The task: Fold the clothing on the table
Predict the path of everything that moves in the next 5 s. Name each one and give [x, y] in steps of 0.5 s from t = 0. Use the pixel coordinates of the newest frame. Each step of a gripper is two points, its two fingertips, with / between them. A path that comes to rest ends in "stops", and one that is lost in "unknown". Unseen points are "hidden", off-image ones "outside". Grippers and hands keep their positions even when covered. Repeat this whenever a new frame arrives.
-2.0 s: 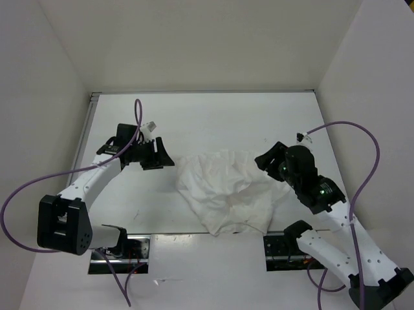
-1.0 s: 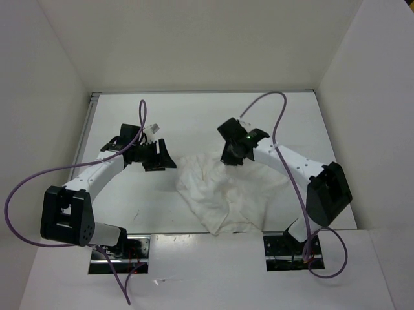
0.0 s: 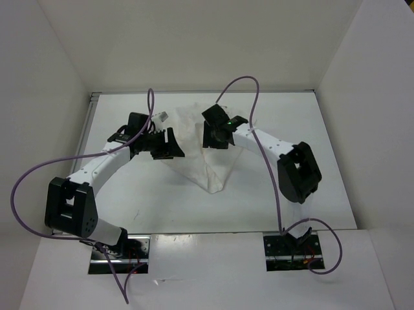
white pleated skirt: [206, 139] [207, 138] [206, 136] [200, 132] [207, 133] [219, 136] [228, 138] [228, 138] [228, 138] [228, 138] [224, 139]
robot's right gripper: [206, 146]/[217, 147] [203, 148]/[210, 150] [207, 144]/[209, 144] [201, 120]/[201, 120] [258, 141]/[262, 144] [271, 151]/[277, 155] [269, 156]/[275, 159] [272, 145]/[278, 148] [273, 154]/[274, 154] [273, 160]/[273, 160] [274, 142]/[274, 142]

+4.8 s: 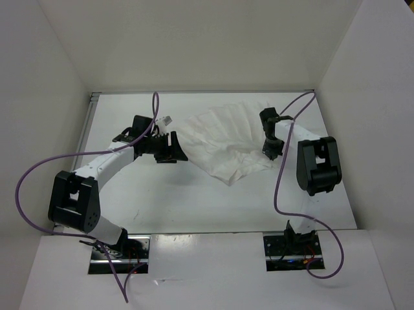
white pleated skirt: [228, 139] [218, 140] [222, 142] [229, 145] [235, 147] [236, 147] [230, 142] [218, 143] [216, 142] [215, 138] [215, 133]
robot's left gripper: [177, 161]/[187, 159] [173, 157]/[183, 155] [170, 159]/[180, 156] [175, 160]/[184, 157] [191, 165]/[199, 162] [202, 166]/[210, 163] [186, 132]/[186, 132] [176, 153]/[186, 150] [174, 170]/[180, 168] [176, 172]/[180, 170] [188, 170]/[188, 170]
robot's right gripper: [273, 159]/[273, 159] [246, 115]/[246, 115] [237, 88]/[237, 88] [277, 164]/[277, 164] [275, 160]/[275, 160] [273, 161]/[273, 161] [253, 171]/[253, 171] [250, 180]/[250, 180] [250, 177]/[250, 177] [250, 176]/[250, 176] [250, 170]/[250, 170]

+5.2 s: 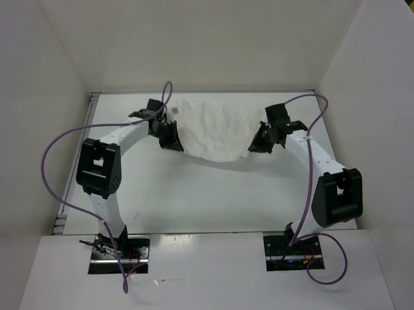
white pleated skirt: [215, 130] [210, 104] [210, 118] [207, 114] [204, 69] [201, 127] [198, 157] [197, 142] [200, 136] [199, 157] [199, 158]
robot's left gripper: [182, 150]/[182, 150] [174, 87]/[174, 87] [170, 108]/[170, 108] [169, 103]/[169, 103] [160, 62]/[160, 62] [164, 138]/[164, 138] [159, 178]/[159, 178] [162, 145]/[162, 145] [161, 152]/[161, 152] [160, 155]/[160, 155] [158, 153]/[161, 151]
robot's right gripper: [250, 149]/[250, 149] [258, 92]/[258, 92] [257, 105]/[257, 105] [252, 101]/[252, 101] [253, 46]/[253, 46] [237, 152]/[237, 152] [238, 186]/[238, 186] [242, 146]/[242, 146] [242, 155]/[242, 155] [240, 152]/[240, 152] [234, 140]/[237, 142]

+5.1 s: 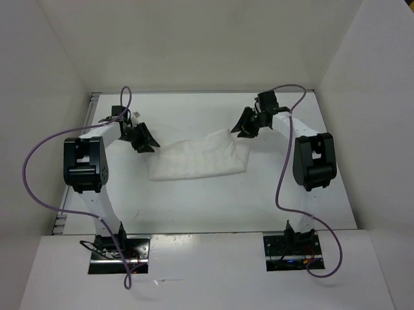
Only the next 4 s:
white pleated skirt: [199, 158] [199, 158] [199, 157] [199, 157] [198, 156] [197, 156] [200, 154] [205, 148] [210, 143]
robot's left gripper: [155, 150]/[159, 146] [156, 127]/[161, 124] [173, 154]/[177, 151] [177, 152]/[181, 150] [178, 152]/[182, 150] [195, 155]/[197, 155] [204, 169]/[204, 169] [210, 172]/[210, 172] [202, 147]/[206, 147]
robot's right gripper: [232, 132]/[237, 135] [229, 115]/[236, 117] [238, 149]/[248, 153] [234, 153]/[245, 159] [230, 157]/[230, 157] [233, 156]/[233, 156] [233, 156]/[233, 156] [227, 139]/[227, 139] [231, 135]/[231, 135]

